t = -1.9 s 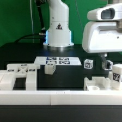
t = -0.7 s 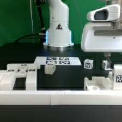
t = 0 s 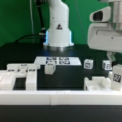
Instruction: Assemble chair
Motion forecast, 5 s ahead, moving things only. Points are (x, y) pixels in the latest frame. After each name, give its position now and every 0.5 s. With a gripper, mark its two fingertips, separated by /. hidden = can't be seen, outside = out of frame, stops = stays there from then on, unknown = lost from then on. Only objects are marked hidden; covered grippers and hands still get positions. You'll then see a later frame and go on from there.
gripper: (117, 68)/outside (115, 67)/outside (110, 67)/outside (107, 70)/outside (109, 71)/outside (114, 70)/outside (114, 69)/outside (116, 69)/outside (115, 68)/outside (109, 68)/outside (108, 69)/outside

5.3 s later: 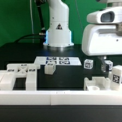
white chair leg: (118, 79) (118, 79) (118, 79) (119, 79) (118, 79) (118, 79) (118, 79) (118, 79) (118, 79) (118, 79) (115, 79)
white chair seat: (103, 87) (103, 87) (102, 87) (103, 87) (103, 87) (103, 87) (103, 87) (103, 87) (103, 87) (102, 87) (100, 86)
gripper: (108, 71)/outside (109, 72)/outside (114, 71)/outside (114, 70)/outside (115, 70)/outside (110, 69)/outside (108, 71)/outside (109, 72)/outside (111, 72)/outside (114, 72)/outside (112, 71)/outside

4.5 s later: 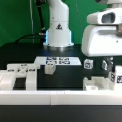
white chair leg: (118, 79) (115, 79) (114, 79) (113, 79) stops
white chair seat: (102, 87) (100, 86) (100, 86) stops
gripper: (114, 72)/outside (112, 71)/outside (105, 69)/outside (98, 57)/outside (94, 55)/(118, 57) (83, 51)/(107, 52) (64, 51)/(86, 52) (60, 53)/(81, 54) (42, 57)/(61, 58) (36, 58)/(54, 59) (32, 59)/(50, 60)

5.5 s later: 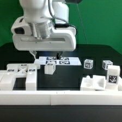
white chair leg: (50, 68) (50, 68) (50, 68) (50, 68) (50, 68) (50, 68) (53, 65) (61, 57) (65, 55) (68, 55) (70, 58)
gripper: (39, 58)/(57, 58) (40, 59)/(58, 60) (41, 62)/(58, 63) (42, 64)/(59, 65) (43, 68)/(60, 68) (44, 69)/(56, 69) (47, 69)/(54, 69) (58, 58)/(66, 59) (59, 55)/(68, 56) (63, 55)/(73, 56) (64, 56)/(73, 56)

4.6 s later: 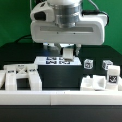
white chair leg: (113, 79) (113, 79) (113, 79) (113, 79) (113, 79) (113, 79) (113, 79) (113, 78) (113, 78) (114, 77) (114, 76)
white chair leg: (68, 55) (71, 58) (73, 61) (77, 59) (80, 60) (84, 64) (89, 68) (90, 71) (90, 73) (91, 74) (91, 74)
gripper: (64, 54)/(73, 54) (64, 57)/(73, 57) (67, 57)/(77, 57) (73, 53)/(84, 53) (73, 53)/(84, 53) (78, 56)/(89, 56) (84, 60)/(95, 60) (85, 63)/(96, 64) (85, 67)/(95, 67) (87, 67)/(98, 67) (86, 67)/(97, 68)

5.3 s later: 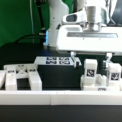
white chair leg: (114, 76) (114, 76) (114, 76) (114, 76) (114, 76) (113, 76) (114, 76) (117, 77) (118, 77) stops
white chair seat: (99, 84) (99, 84) (99, 84) (99, 84) (99, 84) (99, 84) (99, 84) (101, 85) (102, 85) stops
white chair leg: (91, 73) (91, 73) (91, 73) (90, 73) (90, 73) (89, 73) (89, 73) (92, 74) (93, 74) stops
gripper: (80, 68)/(102, 69) (77, 58)/(101, 59) (75, 58)/(99, 58) (77, 62)/(101, 62) (76, 65)/(101, 65) (83, 66)/(94, 66) (83, 66)/(94, 67) (87, 65)/(95, 68) (90, 66)/(94, 69) (87, 65)/(95, 70) (84, 65)/(104, 70)

